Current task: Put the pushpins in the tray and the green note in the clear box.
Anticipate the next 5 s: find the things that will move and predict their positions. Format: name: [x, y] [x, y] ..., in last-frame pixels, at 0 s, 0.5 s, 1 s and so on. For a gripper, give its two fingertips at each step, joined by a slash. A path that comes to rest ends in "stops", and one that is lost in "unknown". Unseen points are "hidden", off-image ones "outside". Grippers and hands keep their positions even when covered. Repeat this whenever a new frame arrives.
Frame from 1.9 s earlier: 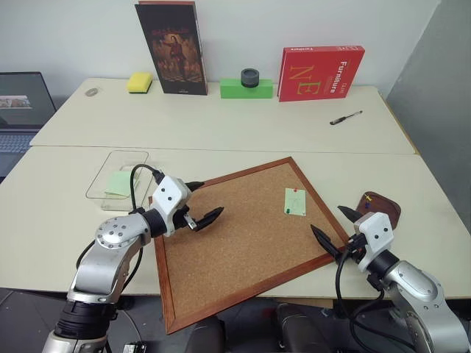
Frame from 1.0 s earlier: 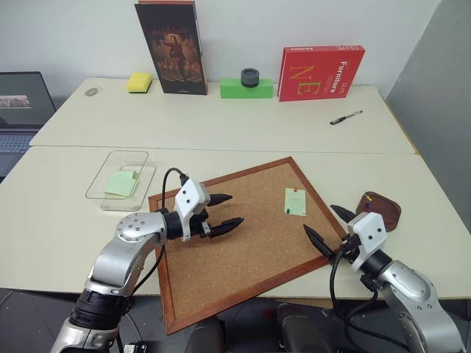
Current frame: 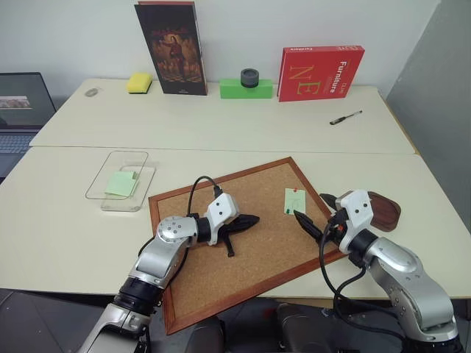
red pushpin: [295, 190] [295, 190] [295, 190] [295, 190] [295, 185] [305, 170] hidden hidden [380, 212] stops
left gripper: [259, 218]/[260, 219] [260, 223]/[260, 225] [261, 226]/[261, 228] stops
right gripper: [294, 210]/[319, 193] [288, 198]/[312, 183] [288, 192]/[307, 181] [291, 190]/[296, 187] [291, 184]/[295, 182] [303, 169]/[306, 167] [361, 205]/[364, 202] [378, 215]/[381, 211] [378, 207]/[395, 197] [322, 211]/[341, 202] [298, 214]/[314, 205]

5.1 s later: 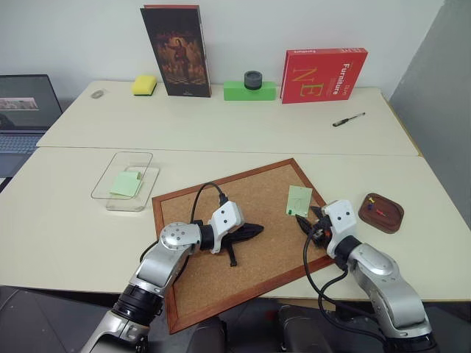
right gripper: [295, 214]/[311, 206] [303, 216]/[306, 212] [299, 220]/[307, 215] [292, 218]/[300, 211] [301, 214]/[309, 208] [303, 215]/[307, 211] [303, 214]/[307, 211] [301, 216]/[308, 211] [302, 221]/[313, 215] [296, 215]/[308, 212] [297, 216]/[309, 213]

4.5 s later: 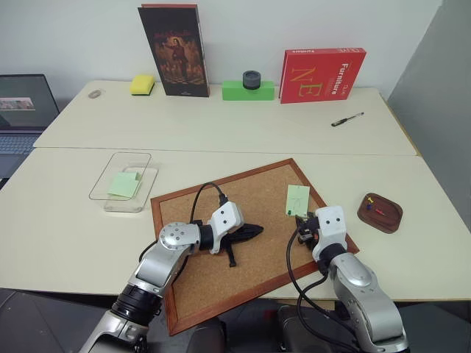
red pushpin: [380, 212] [380, 212] [380, 212] [380, 212] [380, 212] [380, 212] [380, 212] [380, 212] hidden hidden [369, 210]
white pushpin: [303, 213] [303, 213] [303, 213] [303, 213] [303, 213] [303, 213] [305, 213] [314, 193] hidden hidden hidden
right gripper: [296, 215]/[308, 212] [297, 216]/[309, 213] [299, 217]/[310, 214] [298, 217]/[308, 213] [296, 215]/[304, 207] [299, 217]/[305, 209] [302, 215]/[305, 211] [311, 195]/[314, 192] [373, 204]/[376, 201] [375, 206]/[383, 201] [369, 202]/[390, 189]

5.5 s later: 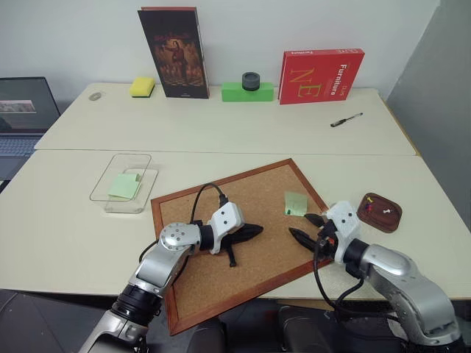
green pushpin: [289, 212] [289, 212] [289, 212] [287, 208] [281, 198] [279, 187] [275, 173] [272, 168] [271, 164] [271, 161] [276, 153]
green paper note: [296, 204] [297, 201] [297, 200] [296, 208] [296, 193] [292, 195] [288, 184] [285, 176] [284, 171] [282, 169] [276, 169]
left gripper: [263, 227]/[263, 229] [263, 227]/[263, 229] [263, 227]/[263, 229] [263, 228]/[263, 230] [247, 228]/[247, 230] [245, 201]/[249, 215] [257, 185]/[267, 206] [271, 169]/[287, 186] [280, 173]/[288, 183] [282, 175]/[283, 177] [277, 173]/[277, 175]
right gripper: [288, 228]/[304, 215] [282, 218]/[297, 207] [286, 213]/[291, 208] [285, 210]/[288, 207] [278, 200]/[281, 196] [275, 189]/[279, 185] [272, 176]/[275, 172] [269, 170]/[272, 165] [268, 166]/[271, 162] [268, 163]/[271, 159] [291, 164]/[295, 159]

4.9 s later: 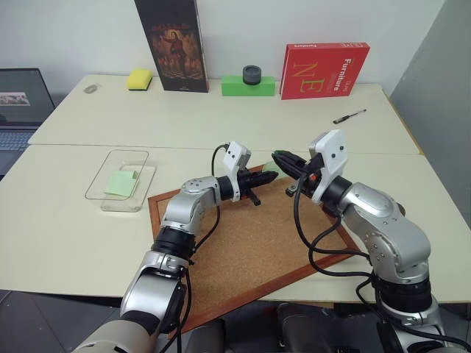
green paper note: [277, 169] [273, 168] [274, 171] [263, 163] [195, 128] [137, 149] [113, 155] [111, 163] [120, 164] [125, 161] [127, 175]
left gripper: [277, 173]/[278, 175] [273, 172]/[273, 174] [274, 175]/[274, 177] [262, 167]/[262, 169] [192, 132]/[193, 135] [133, 153]/[134, 155] [105, 155]/[120, 165] [101, 163]/[130, 182] [109, 160]/[142, 181] [115, 155]/[148, 177] [121, 166]/[151, 191]
right gripper: [272, 155]/[275, 151] [371, 197]/[374, 194] [383, 213]/[387, 208] [367, 206]/[382, 194] [286, 176]/[304, 152] [242, 186]/[254, 160] [230, 189]/[241, 162] [228, 190]/[239, 163] [228, 188]/[239, 161] [228, 185]/[240, 159] [228, 183]/[240, 157]

